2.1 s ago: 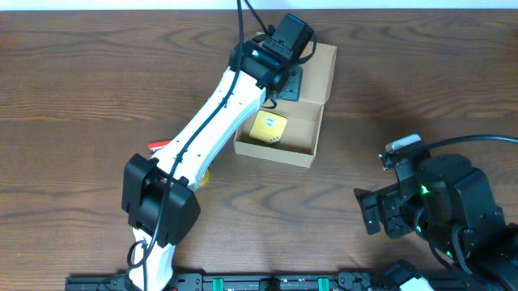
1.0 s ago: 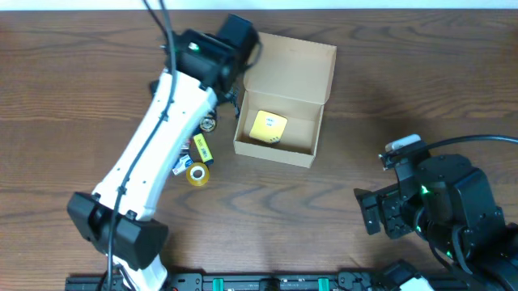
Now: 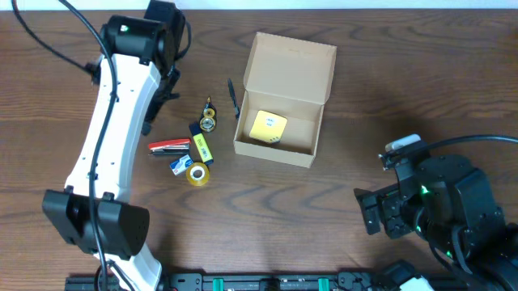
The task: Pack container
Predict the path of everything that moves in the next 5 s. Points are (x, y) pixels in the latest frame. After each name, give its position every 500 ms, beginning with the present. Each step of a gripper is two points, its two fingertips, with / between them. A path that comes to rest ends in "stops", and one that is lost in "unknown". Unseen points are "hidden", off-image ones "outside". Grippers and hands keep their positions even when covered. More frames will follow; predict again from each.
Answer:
red stapler: (169, 147) (169, 147) (169, 147) (169, 147) (169, 147) (170, 145) (172, 140) (172, 133) (162, 91) (187, 68) (227, 67)
robot's left gripper: (132, 126)/(154, 90) (150, 140)/(161, 104) (158, 158)/(165, 124) (169, 170)/(169, 136) (160, 161)/(160, 127) (164, 154)/(166, 124) (169, 145)/(170, 132) (170, 147)/(171, 139) (151, 95)/(153, 86) (178, 65)/(186, 58) (222, 59)/(232, 58)

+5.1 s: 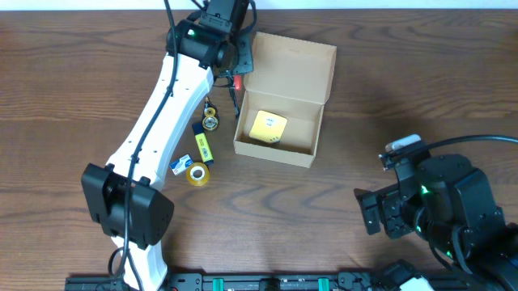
red stapler: (235, 67) (266, 82) (296, 108) (309, 128) (308, 130) (306, 130) (309, 133) stops
robot's left gripper: (229, 61)/(239, 60) (263, 75)/(273, 75) (296, 103)/(305, 103) (306, 121)/(316, 122) (302, 125)/(311, 127) (301, 121)/(310, 122) (304, 125)/(313, 126) (301, 125)/(320, 129) (304, 125)/(314, 127) (273, 89)/(274, 89) (214, 92)/(215, 91)

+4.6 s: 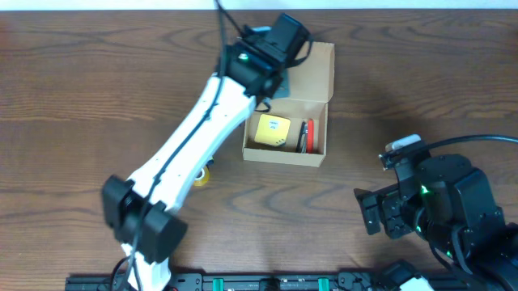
robot's left gripper: (257, 83)/(258, 83) (205, 93)/(206, 92) (166, 80)/(167, 80) (159, 82)/(160, 81) (180, 99)/(180, 99) (190, 100)/(191, 99) (198, 114)/(211, 103) (197, 115)/(216, 105) (195, 115)/(217, 110) (195, 114)/(217, 110) (200, 113)/(215, 110)

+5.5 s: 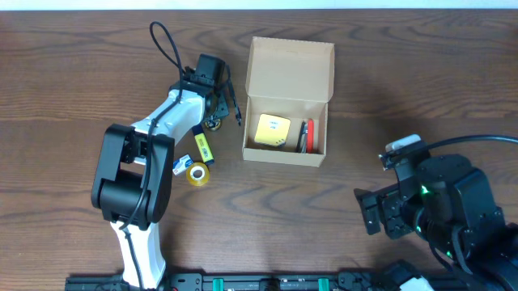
correction tape dispenser: (211, 116) (207, 89) (218, 78) (251, 90) (278, 99) (282, 108) (283, 116) (281, 122) stops
robot's left gripper: (203, 111)/(214, 108) (196, 85)/(208, 82) (208, 55)/(221, 52) (252, 82)/(266, 83) (276, 91)/(289, 93) (279, 103)/(292, 101) (277, 113)/(285, 103) (266, 126)/(272, 115) (269, 121)/(274, 110) stops

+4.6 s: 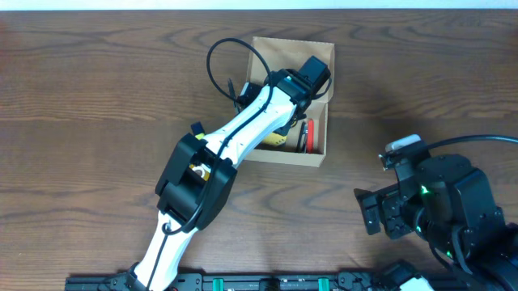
robot's left gripper: (272, 120)/(277, 110) (269, 120)/(276, 106) (268, 120)/(275, 104) (266, 90)/(276, 76) (231, 92)/(245, 80) (212, 97)/(235, 79) (179, 117)/(209, 102) (166, 135)/(196, 118) (162, 150)/(190, 136) (181, 180)/(207, 161) (184, 192)/(202, 167)

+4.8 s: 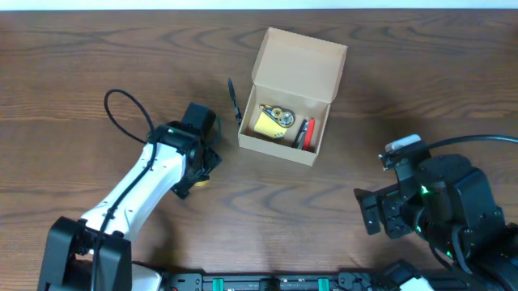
yellow tape roll: (197, 174) (197, 174) hidden hidden hidden hidden hidden (199, 162) stops
robot's left gripper: (185, 186)/(208, 164) (184, 186)/(197, 156) (196, 192)/(201, 160) (200, 195)/(200, 161) (197, 193)/(196, 160) (199, 181)/(199, 162) (199, 175)/(199, 164) (188, 170)/(191, 149) (189, 166)/(194, 130) (193, 166)/(186, 132) (192, 181)/(183, 147)

